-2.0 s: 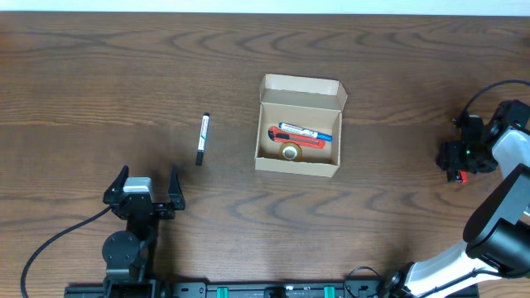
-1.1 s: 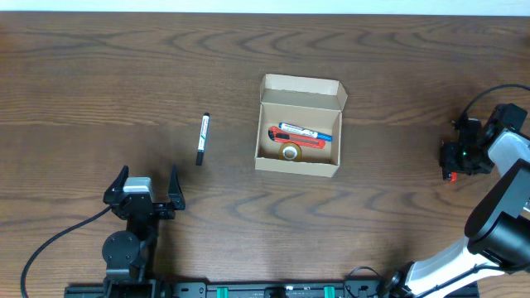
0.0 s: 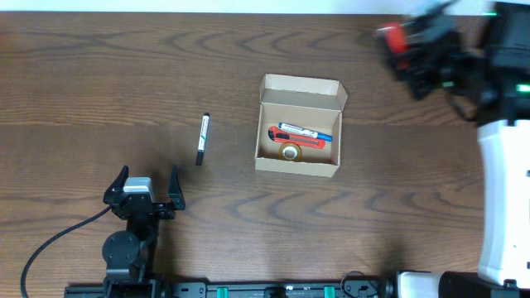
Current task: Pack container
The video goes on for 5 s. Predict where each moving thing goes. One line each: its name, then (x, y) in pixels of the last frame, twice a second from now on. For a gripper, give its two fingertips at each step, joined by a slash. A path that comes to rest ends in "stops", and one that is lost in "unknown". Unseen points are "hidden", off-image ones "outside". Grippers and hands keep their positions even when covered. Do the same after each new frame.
red and black stapler: (399, 50) (327, 94) (301, 119) (301, 126) (301, 132) stops
robot's left gripper: (129, 168)/(173, 168) (129, 168)/(173, 168) (129, 168)/(173, 168) (129, 168)/(173, 168) (129, 168)/(173, 168) (115, 188)/(158, 177) (116, 119)/(163, 113) (151, 118)/(193, 125) (170, 124)/(207, 134) (184, 120)/(216, 128) (188, 136)/(218, 142)
robot's right gripper: (399, 55)/(404, 52) (301, 109)/(302, 102) (304, 124)/(304, 119) (297, 134)/(298, 130) (295, 142)/(298, 129) (312, 86)/(329, 55) (433, 62)/(485, 54) (482, 85)/outside (457, 111)/(502, 125) (454, 112)/(498, 126) (453, 112)/(497, 126)

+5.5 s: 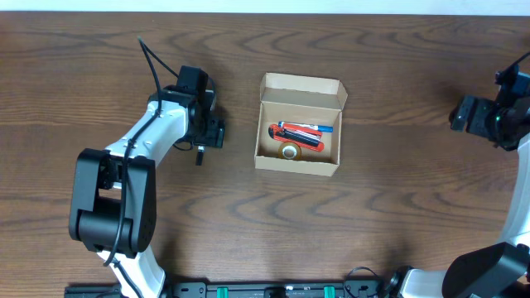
white marker with black cap: (203, 139) (203, 139) (203, 139) (204, 141) (207, 129) (210, 108) hidden hidden (290, 140) (290, 151) (289, 152)
robot's left gripper: (191, 135)/(219, 139) (196, 140)/(216, 142) (194, 140)/(218, 143) (200, 142)/(212, 143) (204, 152)/(205, 152) (235, 99)/(236, 100) (286, 118)/(286, 119) (289, 125)/(289, 126) (294, 139)/(294, 140) (287, 142)/(287, 157) (289, 117)/(292, 143)
robot's right gripper: (454, 115)/(498, 128) (448, 123)/(490, 136) (448, 123)/(490, 136) (448, 122)/(490, 136) (448, 122)/(490, 136) (449, 119)/(492, 133) (450, 119)/(492, 132) (449, 119)/(492, 132) (448, 119)/(491, 132) (448, 119)/(491, 132) (448, 115)/(487, 127)

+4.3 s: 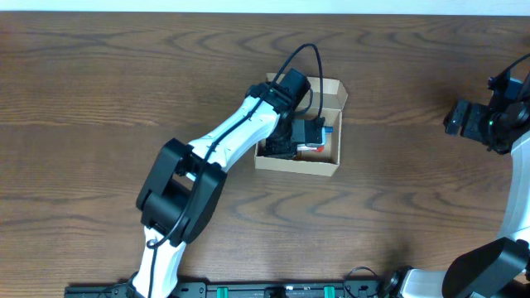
robot's left gripper: (289, 147)/(289, 148) (285, 137)/(287, 158) (274, 90)/(280, 111) (180, 57)/(180, 58) (187, 48)/(187, 48) (200, 80)/(200, 80) (206, 92)/(206, 92) (228, 79)/(229, 79) (234, 89)/(234, 89) (245, 88)/(245, 88) (245, 89)/(245, 89)
robot's right gripper: (448, 119)/(491, 132) (448, 118)/(490, 131) (455, 95)/(460, 95) (439, 53)/(439, 53) (407, 63)/(407, 63) (371, 99)/(371, 99) (368, 96)/(368, 96) (352, 104)/(352, 104) (351, 106)/(351, 106) (343, 105)/(343, 105) (342, 106)/(342, 106)

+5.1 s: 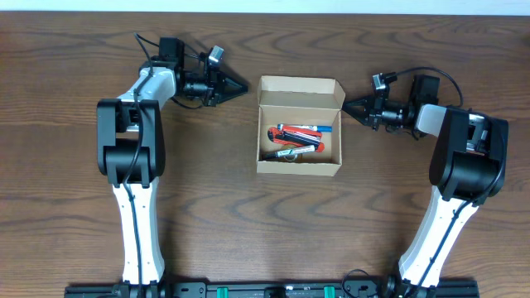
cardboard box with hinged lid: (300, 126) (300, 126) (300, 123) (301, 117) (301, 118) (296, 143) stops
robot's left gripper: (247, 90)/(247, 89) (252, 98)/(252, 98) (263, 98)/(264, 98) (263, 95)/(263, 94) (261, 90)/(261, 89) (255, 105)/(256, 105) (242, 114)/(248, 115) (183, 76)/(202, 85) (159, 76)/(181, 85) (149, 76)/(173, 85) (147, 76)/(171, 85)
robot's right gripper: (342, 106)/(342, 106) (341, 110)/(341, 110) (334, 107)/(334, 107) (333, 89)/(333, 89) (329, 78)/(329, 78) (301, 98)/(301, 98) (339, 86)/(339, 86) (356, 72)/(356, 71) (469, 5)/(470, 4) outside outside

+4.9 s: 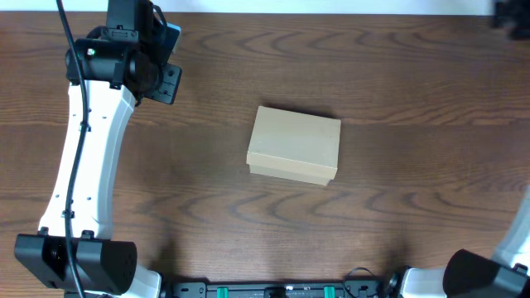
robot's left gripper: (149, 76)/(172, 85) (132, 76)/(157, 83) (117, 76)/(143, 82) (117, 77)/(143, 82) (117, 77)/(143, 82) (117, 76)/(143, 81) (117, 76)/(143, 81) (118, 76)/(144, 81) (126, 68)/(158, 74) (140, 116)/(178, 122) (96, 129)/(147, 127)
robot's right gripper: outside (325, 48)/(368, 20) (298, 100)/(298, 100) (286, 131)/(286, 131) (292, 136)/(292, 136) (295, 139)/(295, 139) (297, 148)/(297, 148) (297, 112)/(324, 104) (387, 82)/(426, 78) (389, 130)/(431, 129) (387, 147)/(434, 150)

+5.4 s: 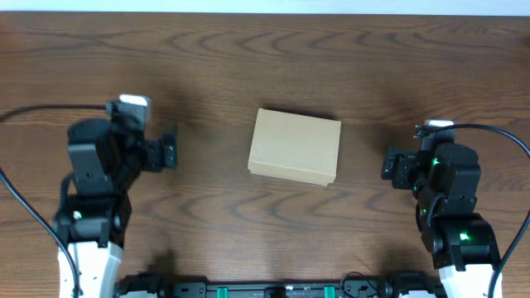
robot's left gripper: (125, 118)/(171, 125) (141, 138)/(185, 152) (125, 140)/(171, 149) (130, 160)/(174, 169) (132, 171)/(176, 180) stops
robot's right gripper: (389, 144)/(433, 146) (379, 157)/(420, 156) (375, 154)/(421, 153) (375, 154)/(421, 152) (374, 143)/(421, 140) (394, 134)/(447, 136) (385, 155)/(433, 156) (370, 165)/(416, 162) (373, 168)/(418, 166) stops

